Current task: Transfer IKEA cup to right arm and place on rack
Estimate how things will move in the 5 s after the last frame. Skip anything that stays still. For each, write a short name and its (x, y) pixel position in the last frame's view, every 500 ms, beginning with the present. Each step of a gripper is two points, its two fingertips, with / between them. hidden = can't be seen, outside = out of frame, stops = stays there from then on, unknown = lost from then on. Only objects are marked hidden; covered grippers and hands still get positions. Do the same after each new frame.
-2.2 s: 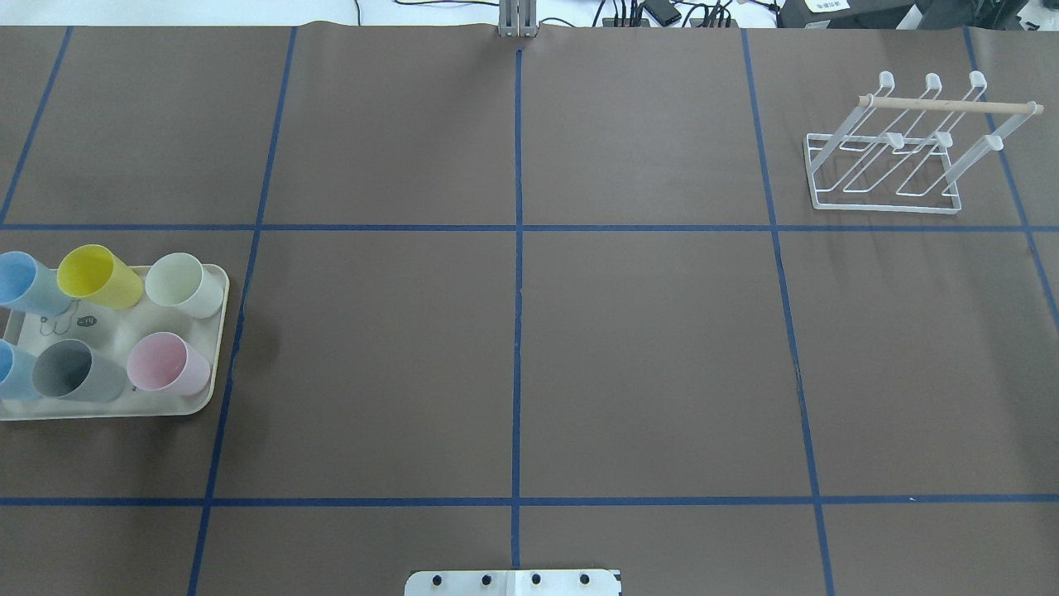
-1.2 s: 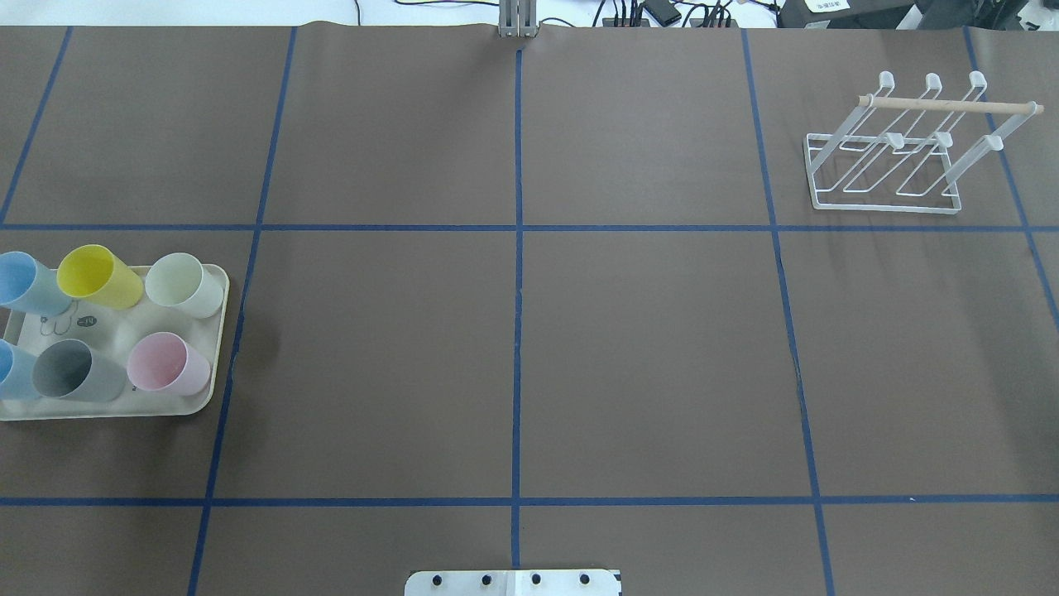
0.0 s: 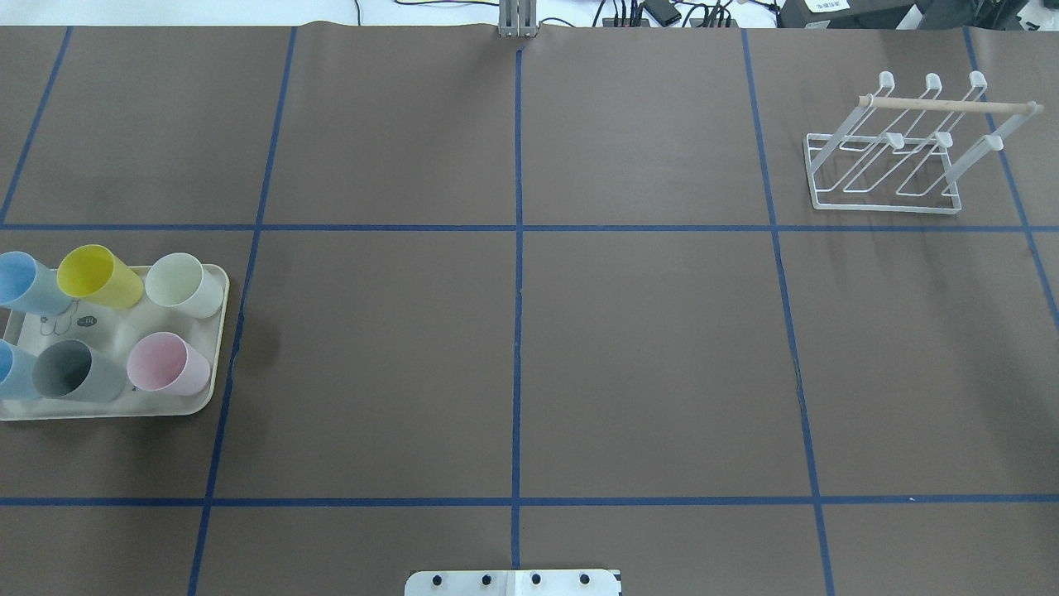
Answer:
light blue cup: (31, 283) (31, 283) (31, 283) (31, 283) (31, 285) (21, 275) (2, 245) hidden (10, 73) (125, 79) (239, 86)
robot's left gripper: outside outside outside outside/(14, 281) outside/(8, 288) outside outside outside outside (117, 124)/(118, 123) (227, 121)/(228, 119)
robot's right gripper: outside outside outside outside outside outside (1044, 147)/outside (908, 110)/(967, 112) (773, 76)/(838, 84) (675, 60)/(740, 74) (573, 62)/(632, 95)

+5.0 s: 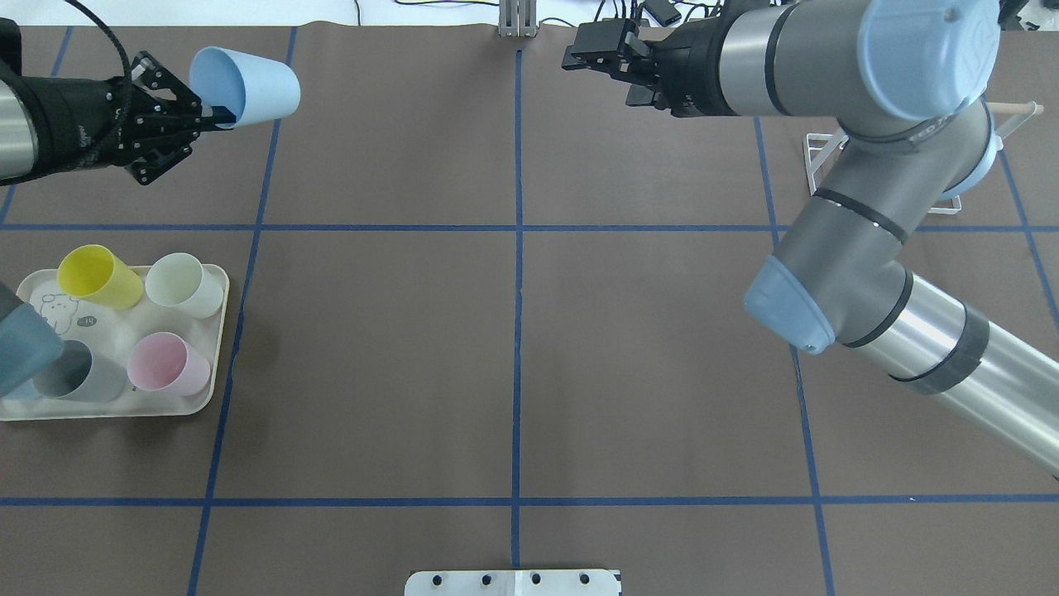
light blue cup: (243, 86) (301, 41) (296, 12) (333, 13) (365, 19) (383, 28) (392, 34) (402, 40) (408, 47) (422, 36) (441, 19)
robot's left gripper: (231, 119)/(231, 118) (304, 81)/(304, 79) (293, 37)/(292, 35) (343, 40)/(342, 38) (375, 49)/(374, 47) (397, 66)/(396, 65) (406, 72)/(405, 70) (419, 83)/(418, 81) (425, 88)/(423, 86) (429, 98)/(418, 78) (429, 136)/(377, 42)
robot's right gripper: (570, 63)/(628, 96) (493, 54)/(543, 106) (444, 10)/(485, 81) outside/(453, 63) outside/(444, 66) outside/(439, 77) outside/(442, 76) outside/(445, 73) outside/(441, 69) outside/(435, 61) outside/(457, 22)

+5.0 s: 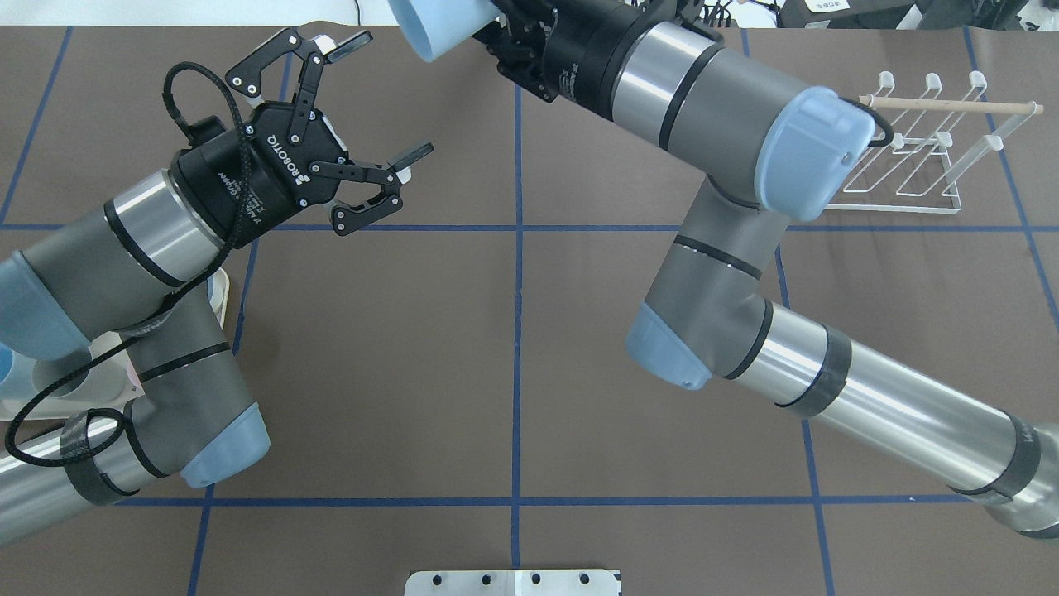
light blue cup: (442, 18) hidden hidden hidden (1000, 44) (1051, 93) (1039, 114) (1025, 114) (1019, 121) (1020, 128) (1022, 132)
robot's left gripper: (428, 136)/(376, 42) (377, 160)/(334, 73) (281, 162)/(260, 98) (139, 119)/(152, 71) outside/(9, 99) outside stops
robot's right gripper: outside/(460, 18) outside outside outside (998, 10)/(1057, 8) outside (1026, 99)/outside (1003, 105)/(1057, 95) (991, 113)/(1045, 103) (991, 121)/(1045, 111) (994, 126)/(1047, 117)

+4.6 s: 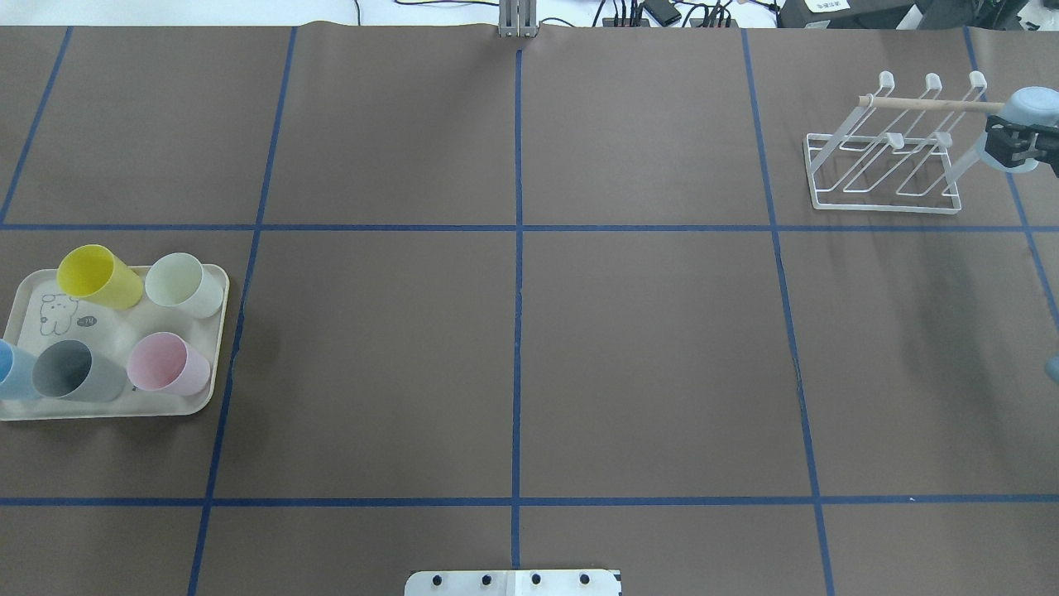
light blue cup: (1021, 129) (1022, 132) (1001, 149) (976, 169) stops
yellow cup: (99, 276) (99, 276) (99, 276) (99, 276) (99, 276) (99, 276) (99, 276) (99, 276) (99, 276) (98, 275) (93, 256)
robot's left gripper: outside outside outside outside outside outside (6, 233)/(64, 246) (44, 241)/(92, 253) (51, 248)/(97, 260) (57, 258)/(89, 266) (64, 269)/(65, 269)
robot's right gripper: (992, 122)/(1045, 112) (993, 126)/(1047, 117) (985, 128)/(1056, 115) (976, 126)/(1045, 112) (977, 106)/(1045, 93) (931, 83)/(985, 87) (870, 54)/(914, 77) (857, 51)/(900, 77) stops

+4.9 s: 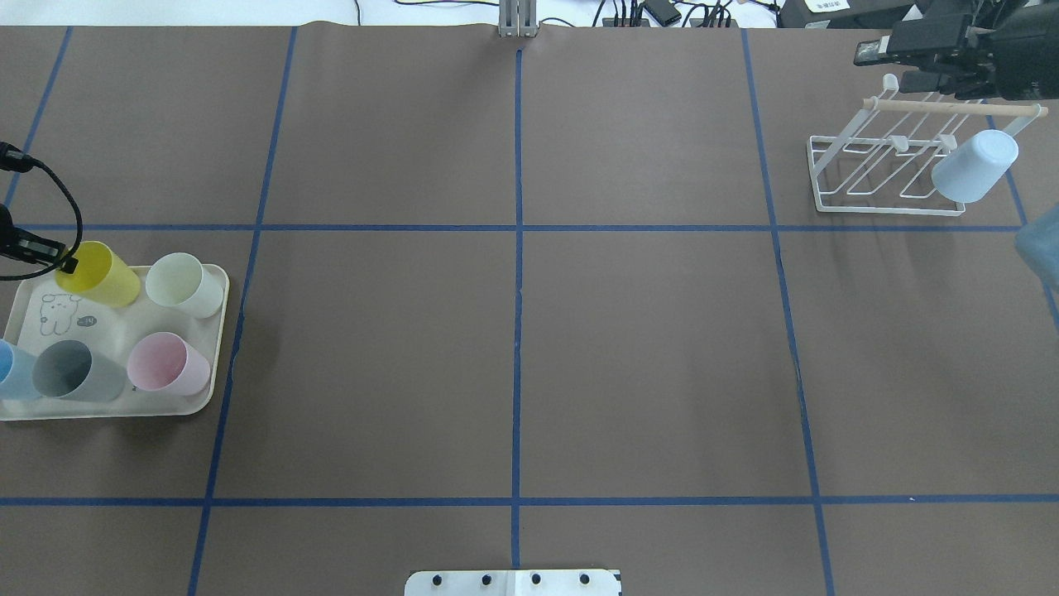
yellow cup: (96, 273) (85, 207) (74, 141) (95, 88) (179, 59) (263, 29) (322, 9) (350, 10) (412, 36) (467, 65) (490, 74)
robot's left gripper: (63, 264)/(77, 268) (19, 270)/(21, 270) outside (69, 93)/(70, 92) (193, 78)/(194, 77) (268, 60)/(268, 58) (331, 38)/(330, 35) (352, 40)/(350, 38) (421, 86)/(419, 84) (470, 114)/(468, 112) (497, 122)/(496, 120)
robot's right gripper: (856, 57)/(898, 83) (857, 59)/(899, 84) (848, 59)/(890, 86) (798, 47)/(839, 82) (701, 13)/(737, 67) outside/(644, 53) outside/(565, 77) (527, 15)/(550, 93) (519, 23)/(542, 100) (514, 26)/(538, 103) (512, 30)/(536, 106)

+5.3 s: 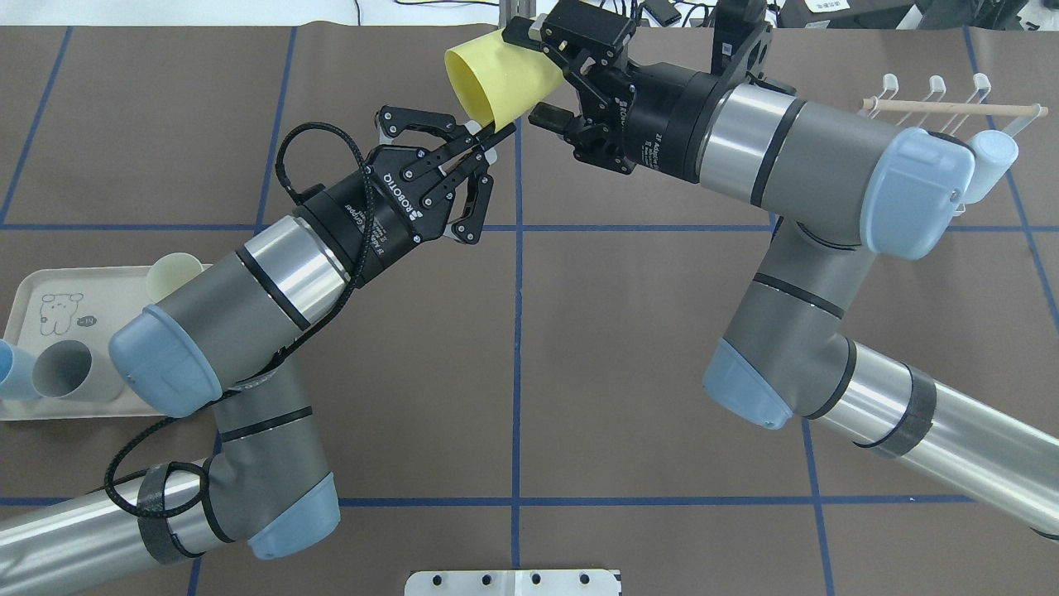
yellow cup: (503, 79) (514, 85) (519, 93) (534, 77) (599, 28) (670, 2) hidden hidden (964, 0) (989, 8) (1001, 17)
robot's left gripper: (509, 123)/(508, 120) (520, 129)/(518, 126) (528, 142)/(526, 140) (537, 174)/(498, 105) (494, 191)/(443, 95) (425, 216)/(403, 126) (317, 225)/(334, 154) (214, 236)/(265, 196) (84, 221)/(147, 204) (36, 216)/(103, 209) (34, 217)/(101, 210)
robot's right gripper: (510, 34)/(533, 110) (511, 33)/(534, 109) (510, 36)/(529, 102) (522, 20)/(538, 80) outside/(592, 14) outside outside outside outside outside outside

